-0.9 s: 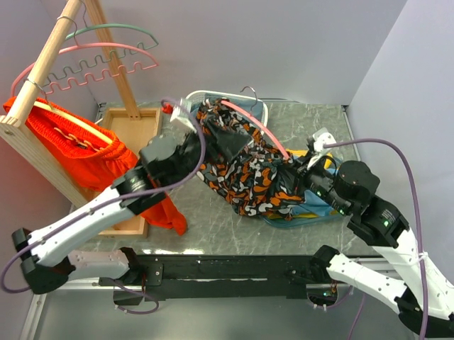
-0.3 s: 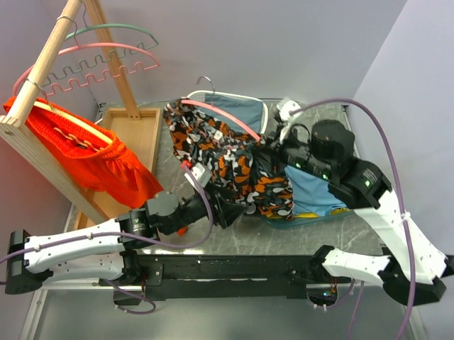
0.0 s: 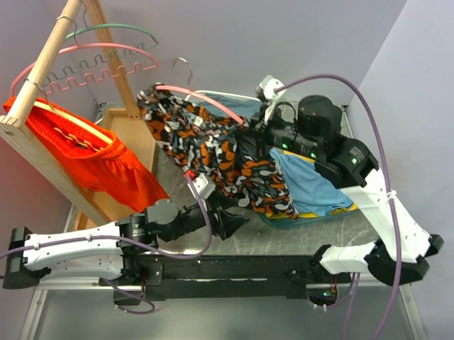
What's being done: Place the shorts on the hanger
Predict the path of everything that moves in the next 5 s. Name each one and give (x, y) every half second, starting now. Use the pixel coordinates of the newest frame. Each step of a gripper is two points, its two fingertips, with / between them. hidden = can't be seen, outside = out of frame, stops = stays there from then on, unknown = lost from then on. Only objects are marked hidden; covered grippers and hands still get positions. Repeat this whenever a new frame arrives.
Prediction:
orange and black camouflage shorts: (219, 153) (174, 140) (160, 145) (134, 134) (114, 126) (108, 128) (107, 129) (108, 131) (112, 139) (113, 143) (113, 144)
pink hanger: (194, 101) (144, 79) (121, 85) (91, 82) (77, 79) (71, 83) (69, 84) (67, 88) (65, 94) stops
robot's left gripper: (238, 202)/(250, 218) (234, 205)/(246, 219) (223, 207)/(236, 217) (227, 222)/(240, 233) (226, 222)/(240, 233) (224, 221)/(238, 231) (223, 221)/(238, 231) (223, 222)/(238, 232) (223, 221)/(238, 231) (219, 215)/(236, 222) (212, 206)/(235, 210)
robot's right gripper: (232, 134)/(235, 131) (191, 114)/(193, 111) (165, 115)/(167, 112) (136, 113)/(139, 110) (126, 113)/(128, 109) (118, 116)/(120, 113) (115, 119)/(117, 116) (114, 120)/(117, 117) (108, 125)/(126, 101) (130, 126)/(151, 101) (204, 141)/(230, 128)

